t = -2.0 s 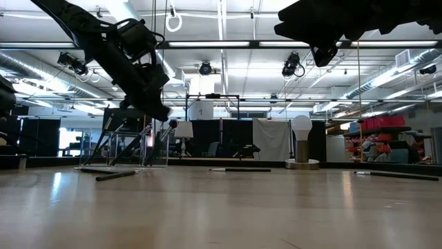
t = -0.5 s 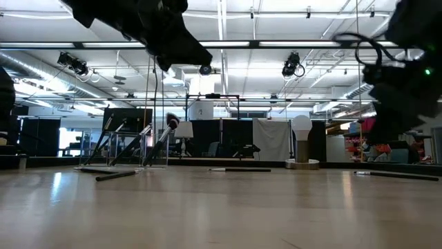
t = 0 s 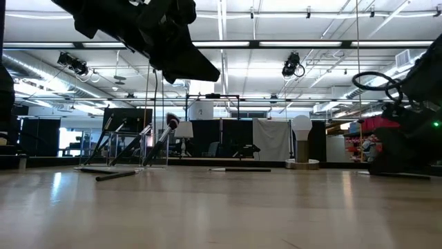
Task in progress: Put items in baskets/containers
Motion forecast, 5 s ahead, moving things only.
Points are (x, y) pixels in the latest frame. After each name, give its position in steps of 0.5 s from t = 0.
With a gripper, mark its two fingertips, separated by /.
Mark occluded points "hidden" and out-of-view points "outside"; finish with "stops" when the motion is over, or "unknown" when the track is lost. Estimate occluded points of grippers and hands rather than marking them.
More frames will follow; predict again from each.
black makeup brush with flat tip: (394, 175) (394, 174) hidden hidden (333, 8) (333, 4) (337, 1) (332, 4) (302, 27) (153, 83) (145, 107)
robot's left gripper: (218, 77)/(218, 74) (220, 74)/(220, 71) (221, 76)/(221, 73) (262, 52)/(262, 49) outside outside outside outside outside (183, 50)/(183, 50) (156, 94)/(156, 94)
robot's right gripper: (371, 175)/(380, 176) (374, 179)/(375, 179) (349, 166)/(349, 166) (317, 37)/(317, 38) outside outside outside outside outside (283, 45)/(283, 54) (283, 43)/(282, 51)

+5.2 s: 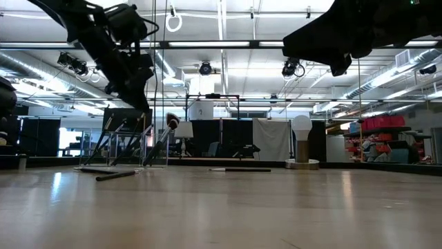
black makeup brush with flat tip: (138, 128) (139, 132) (139, 137) (139, 138) (139, 138) (139, 138) (139, 138) (139, 138) (139, 138) (139, 138) hidden
thin black brush with silver ferrule: (240, 170) (240, 170) (240, 170) (240, 170) (240, 170) (230, 171) (176, 173) (121, 175) (106, 175) stops
robot's left gripper: (149, 111)/(149, 111) (144, 117)/(148, 116) (153, 82)/(158, 76) (175, 33)/(171, 18) (155, 10)/outside (154, 11)/outside (161, 37)/(154, 26) (170, 83)/(168, 81) (124, 86)/(121, 82) (98, 84)/(99, 83) (100, 81)/(102, 79)
robot's right gripper: (283, 44)/(283, 52) (271, 85)/(272, 93) (260, 116)/(262, 122) (227, 157)/(228, 157) (241, 184)/(240, 183) (244, 187)/(244, 187) (232, 149)/(232, 149) (211, 118)/(211, 118) (158, 119)/(168, 126) (114, 145)/(137, 148) (120, 161)/(141, 162)

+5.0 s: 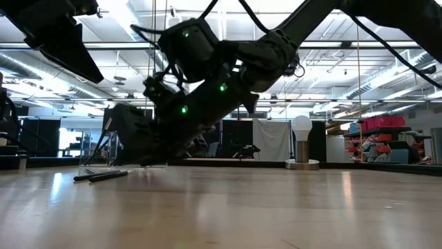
slim black makeup brush: (110, 176) (148, 176) (203, 177) (219, 176) (231, 176) hidden hidden hidden (201, 10) (143, 60) (130, 94)
robot's left gripper: (100, 81)/(102, 79) (103, 79)/(105, 77) (104, 78)/(107, 75) (106, 77)/(109, 73) (107, 76)/(110, 72) (155, 69)/(157, 63) (213, 3)/outside outside outside (138, 48)/(138, 48) (136, 88)/(137, 88)
robot's right gripper: (120, 161)/(141, 162) (147, 164)/(165, 161) (201, 177)/(220, 172) (214, 201)/(224, 197) (211, 199)/(211, 198) (234, 86)/(234, 86) outside outside (225, 12)/(225, 23) (232, 39)/(235, 57) (232, 38)/(235, 54)

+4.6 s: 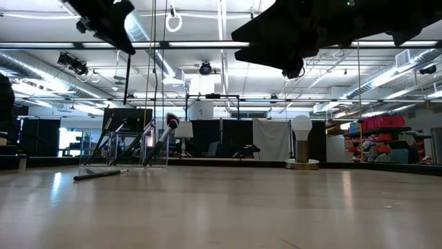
thin black brush with silver ferrule: (102, 175) (102, 175) (102, 175) (102, 175) (102, 175) (102, 175) (102, 175) (102, 175) (102, 175) (106, 175) (120, 177)
slim black makeup brush: (128, 73) (131, 99) (133, 126) (133, 136) (133, 138) (133, 138) (133, 138) hidden hidden hidden hidden
robot's left gripper: (134, 52)/(134, 52) (140, 94)/(141, 94) (138, 107)/(139, 107) (124, 92)/(134, 88) (141, 50)/(147, 43) (120, 132)/(128, 130) (122, 138)/(142, 135) (112, 165)/(129, 167) (110, 176)/(125, 178) (116, 185)/(118, 185) (133, 186)/(135, 186)
robot's right gripper: (232, 39)/(235, 56) (232, 37)/(235, 54) (232, 37)/(234, 53) (234, 44)/(236, 59) (246, 64)/(243, 76) (278, 113)/(268, 116) (312, 147)/(295, 145) (312, 143)/(295, 142) (312, 143)/(295, 142) (334, 114)/(311, 117) (360, 59)/(335, 69)

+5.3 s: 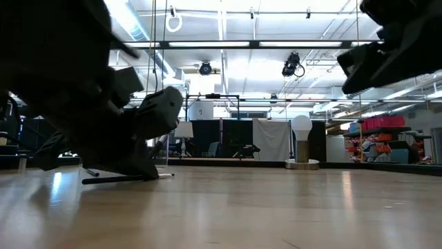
thin black brush with silver ferrule: (128, 178) (173, 135) (258, 54) (298, 21) (297, 23) (295, 31) (285, 66) (276, 89) (217, 73) (138, 59) (111, 89)
robot's left gripper: (149, 179)/(151, 178) (196, 132)/(198, 131) (303, 33)/(305, 32) (316, 17)/(318, 16) (315, 18)/(318, 16) (315, 19)/(318, 18) (300, 56)/(325, 45) (305, 85)/(313, 83) (219, 85)/(221, 85) (146, 53)/(148, 52) (120, 79)/(122, 79)
robot's right gripper: (370, 85)/(344, 92) (371, 118)/(348, 123) (351, 76)/(327, 88) (348, 10)/(328, 26) (335, 19)/(323, 31) (331, 17)/(326, 22) (323, 45)/(322, 45) (316, 69)/(315, 69) (339, 65)/(326, 74) (339, 59)/(326, 68) (337, 56)/(325, 65)

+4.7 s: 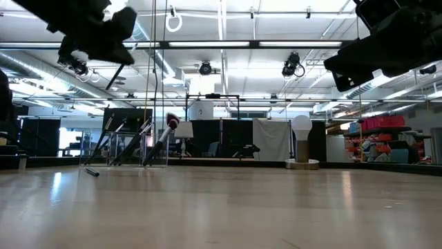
thin black brush with silver ferrule: (122, 66) (103, 104) (104, 104) (102, 107) (102, 109) (104, 107) (137, 88) (141, 79) (124, 102) (116, 120) (112, 133)
robot's left gripper: (132, 62)/(134, 62) (115, 94)/(116, 94) (115, 101)/(116, 101) (112, 101)/(113, 102) (114, 99)/(115, 99) (112, 98)/(113, 99) (134, 96)/(135, 96) (154, 69)/(154, 69) (132, 106)/(133, 107) (125, 106)/(130, 108) (124, 106)/(132, 106)
robot's right gripper: (338, 57)/(325, 66) (337, 55)/(325, 64) (336, 51)/(323, 60) (332, 53)/(320, 62) (329, 50)/(318, 58) (320, 55)/(311, 62) stops

